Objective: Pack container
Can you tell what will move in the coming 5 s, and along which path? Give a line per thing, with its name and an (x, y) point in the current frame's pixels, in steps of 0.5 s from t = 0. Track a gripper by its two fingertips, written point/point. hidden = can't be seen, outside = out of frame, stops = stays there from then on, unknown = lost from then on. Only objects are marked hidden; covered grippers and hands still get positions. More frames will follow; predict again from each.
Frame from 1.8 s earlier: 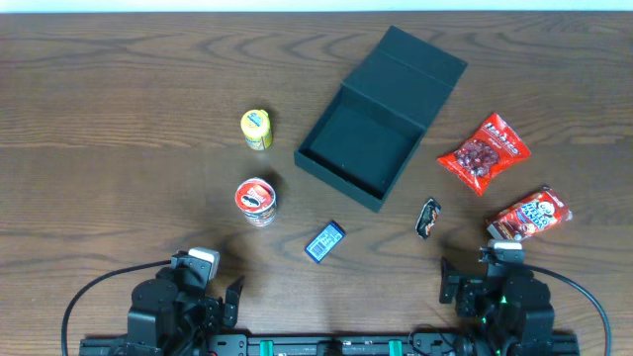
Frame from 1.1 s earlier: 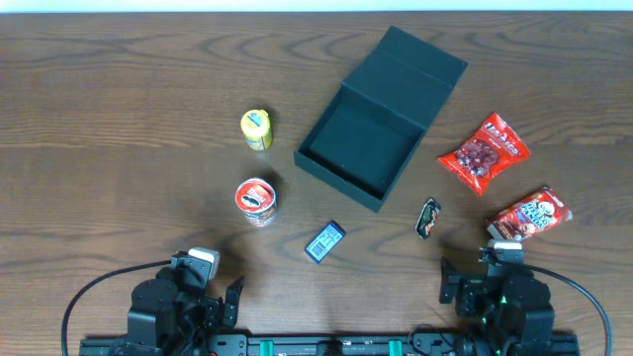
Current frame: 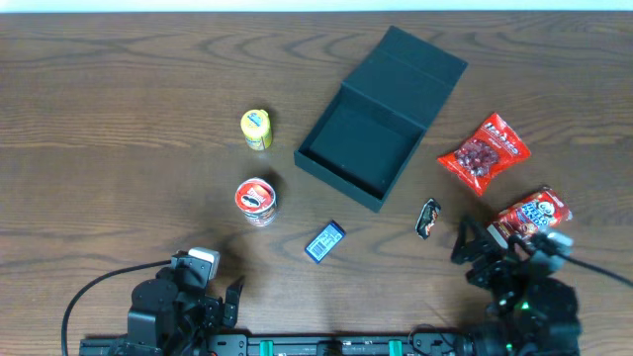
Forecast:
red candy bag: (485, 153) (485, 153) (485, 153) (485, 153) (485, 153) (485, 153) (485, 154) (486, 153) (480, 146) (442, 131) (405, 115)
robot's right gripper: (469, 217)/(510, 236) (481, 146)/(530, 178) (476, 126)/(521, 153) (473, 131)/(507, 163) (466, 133)/(496, 165) (471, 137)/(501, 171) (470, 147)/(499, 180) (474, 152)/(494, 174) (488, 153)/(488, 154) (506, 129)/(506, 130) (418, 116)/(418, 117)

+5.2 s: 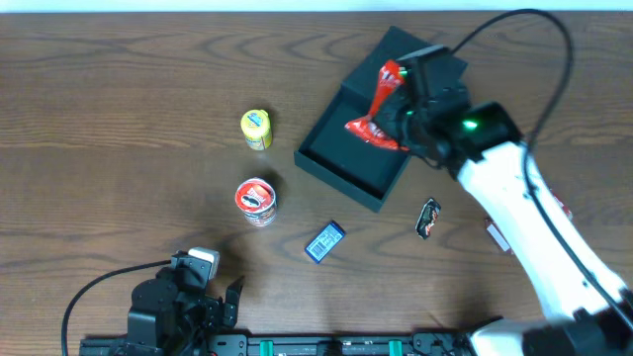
red candy bag: (390, 109) (385, 124) (380, 139) (376, 154) stops
robot's left gripper: (197, 265)/(242, 279) (197, 265)/(242, 279) (197, 265)/(242, 279) (197, 265)/(242, 279) (197, 265)/(242, 279) (196, 265)/(241, 279) (187, 264)/(234, 275) (207, 242)/(252, 258) (207, 237)/(250, 244) (209, 230)/(249, 232) (205, 229)/(250, 231)
robot's right gripper: (387, 119)/(388, 119) (371, 141)/(371, 141) (376, 154)/(377, 154) (368, 144)/(396, 163) (366, 127)/(411, 152) (418, 155)/(476, 173) (452, 200)/(517, 206) (437, 217)/(498, 217) (441, 216)/(502, 216) (447, 212)/(509, 214) (447, 209)/(509, 212)

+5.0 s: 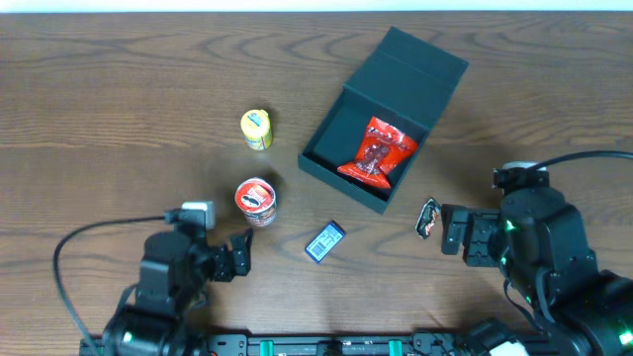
robot's left gripper: (205, 229)/(250, 231) (238, 219)/(282, 231) (238, 209)/(282, 218) (241, 197)/(285, 202) (247, 190)/(290, 194) (249, 190)/(287, 193) (252, 190)/(283, 193) (252, 190)/(282, 193) (253, 188)/(281, 191) (246, 191)/(274, 195) (267, 142)/(298, 153)
robot's right gripper: (447, 209)/(509, 212) (451, 205)/(515, 210) (448, 202)/(511, 206) (448, 198)/(511, 203) stops

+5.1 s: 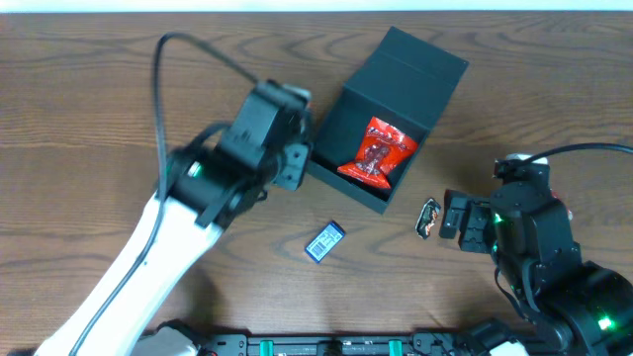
red candy bag: (377, 153) (377, 153) (377, 153) (376, 154) (369, 158) (359, 166) stops
small red Pringles can: hidden (334, 165) (337, 160) (332, 152) (322, 153) (317, 160) (322, 153) stops
dark box with open lid: (383, 120) (383, 120) (383, 120) (382, 120) (376, 124) (366, 131) stops
robot's left gripper: (273, 139)/(304, 151) (314, 137)/(338, 152) (335, 145)/(355, 161) (325, 134)/(344, 149) (316, 142)/(334, 156) (305, 150)/(323, 165) (299, 146)/(331, 175) (332, 106)/(367, 137) (362, 104)/(391, 138) (343, 114)/(372, 143) (346, 117)/(375, 144)

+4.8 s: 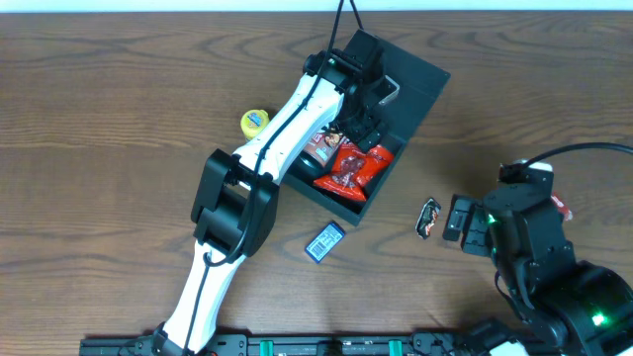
small red Pringles can: (320, 150) (318, 151) (310, 158) (307, 161) (305, 162) (305, 162) (305, 162) (306, 162) (308, 162) (310, 161) (313, 161)
robot's left gripper: (346, 117)/(375, 144) (342, 124)/(372, 151) (328, 136)/(360, 161) (324, 140)/(357, 164) (324, 136)/(357, 161) (297, 92)/(340, 127) (238, 112)/(289, 141) (222, 164)/(270, 175) (204, 164)/(250, 161) (227, 156)/(269, 155) (235, 150)/(275, 150)

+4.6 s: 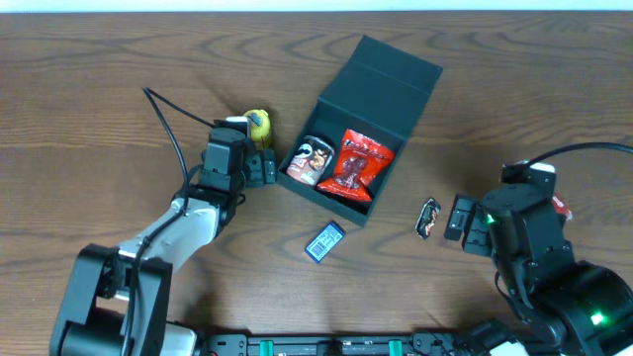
small yellow bottle: (256, 130) (256, 130) (256, 130) (256, 130) (256, 130) (256, 129) (255, 128) (254, 128) hidden (270, 79) (304, 87)
robot's left gripper: (228, 153)/(270, 152) (237, 145)/(277, 146) (241, 133)/(281, 135) (241, 133)/(281, 135) (240, 128)/(280, 132) (243, 125)/(277, 130) (246, 125)/(270, 128) (244, 125)/(268, 128) (238, 127)/(262, 130) (256, 83)/(285, 89) (319, 97)/(348, 94)

